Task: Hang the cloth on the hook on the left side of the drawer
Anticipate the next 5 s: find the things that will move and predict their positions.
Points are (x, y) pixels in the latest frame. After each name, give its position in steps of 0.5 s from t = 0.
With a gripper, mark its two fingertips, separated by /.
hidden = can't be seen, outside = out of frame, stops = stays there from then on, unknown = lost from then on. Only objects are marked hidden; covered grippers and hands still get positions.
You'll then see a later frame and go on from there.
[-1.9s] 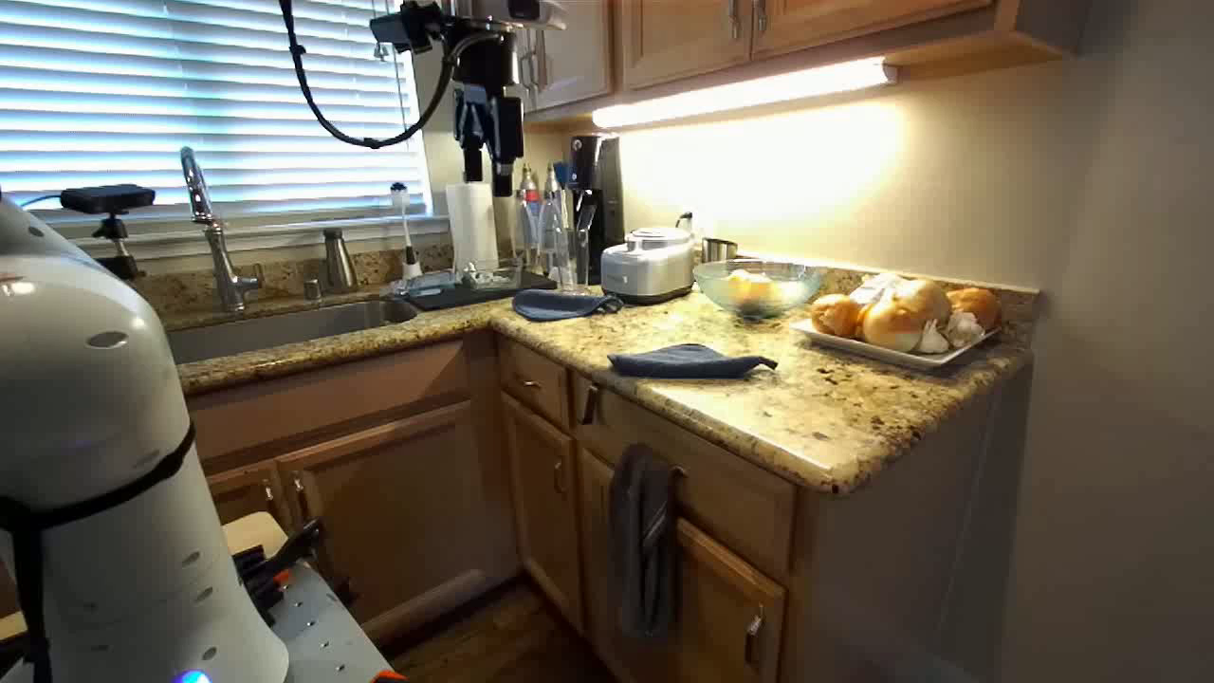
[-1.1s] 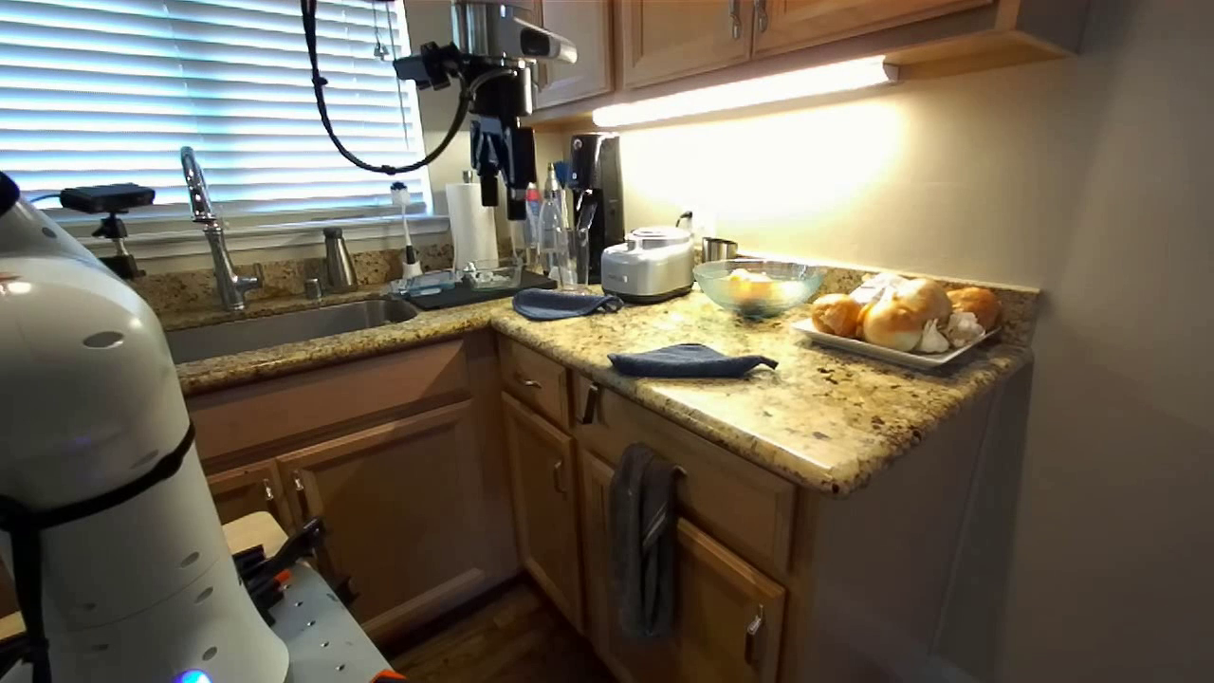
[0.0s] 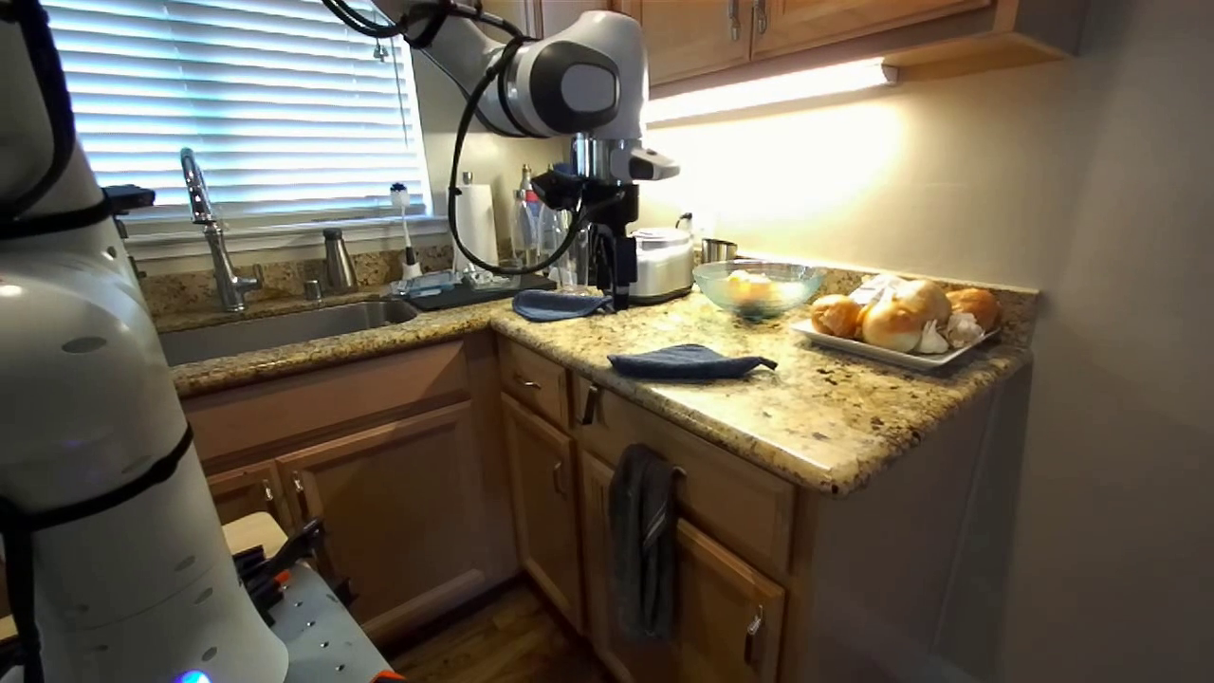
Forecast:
gripper: (623, 307)/(606, 289) (617, 323)/(601, 305) (644, 349)/(629, 329) (686, 363)/(670, 341) (707, 371)/(693, 346) (720, 369)/(708, 346) (719, 368)/(710, 349) (721, 372)/(710, 346) (726, 374)/(719, 356) (727, 367)/(726, 363) (718, 348)/(717, 345)

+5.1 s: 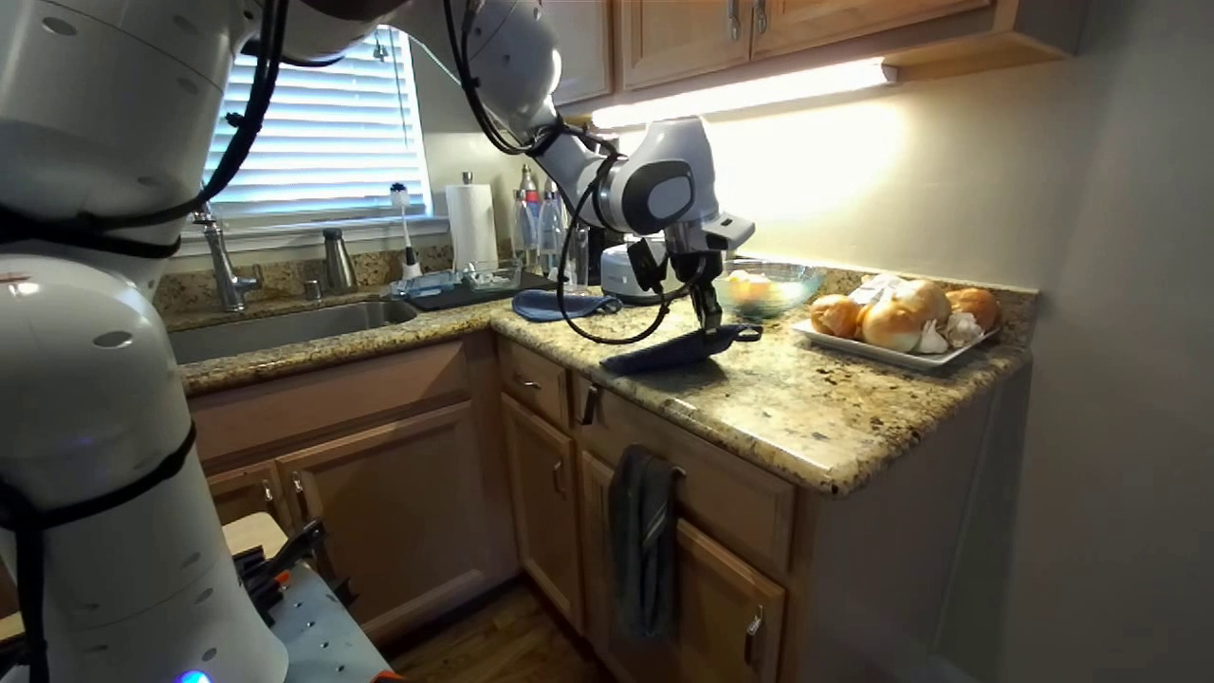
dark blue cloth: (677, 349) (642, 336) (630, 336) (628, 336) (597, 341) (542, 338) (531, 375) (520, 411) (516, 426) (503, 439) (512, 438)
gripper: (714, 343)/(712, 340) (667, 308)/(665, 306) (648, 304)/(646, 302) (647, 305)/(645, 303) (614, 305)/(611, 303) (555, 304)/(552, 302) (534, 337)/(531, 335) (535, 378)/(532, 375) (535, 382)/(532, 380) (516, 407)/(513, 404) (526, 404)/(523, 401)

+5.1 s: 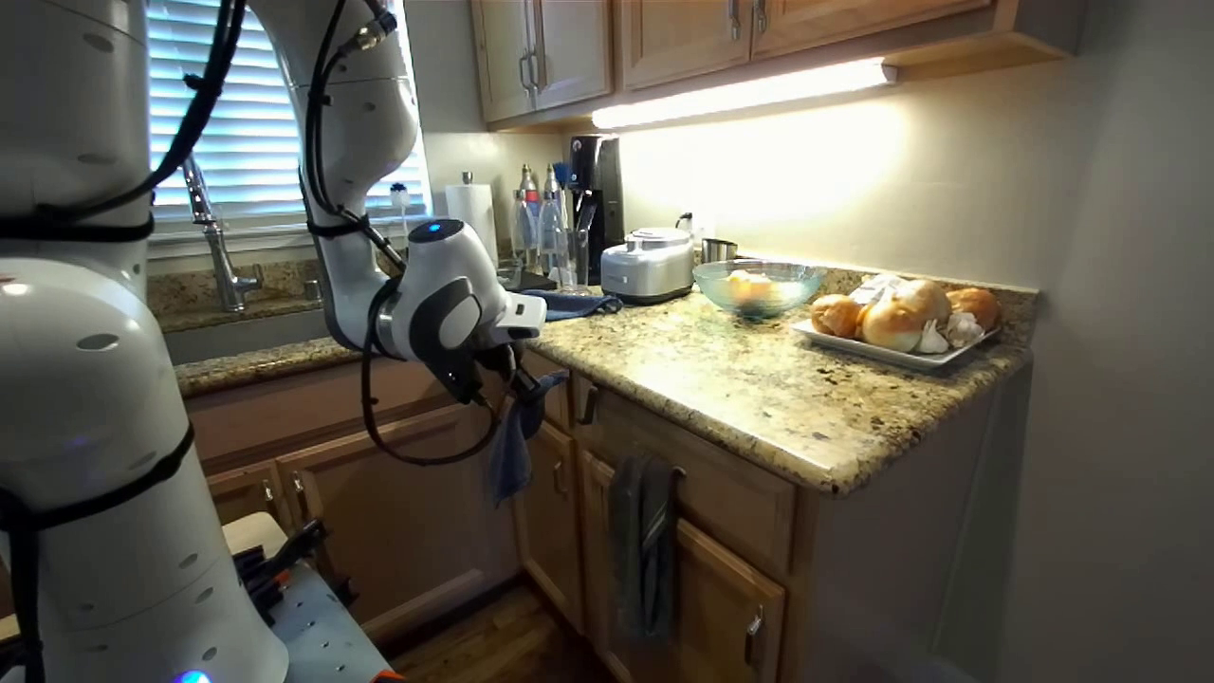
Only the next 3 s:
dark blue cloth: (516, 436) (533, 447) (537, 461) (535, 472) (547, 481) (566, 488) (585, 495)
gripper: (531, 402)/(528, 399) (547, 414)/(544, 411) (553, 428)/(550, 425) (553, 441)/(551, 438) (559, 441)/(556, 437) (558, 458)/(555, 454) (562, 472)/(555, 460)

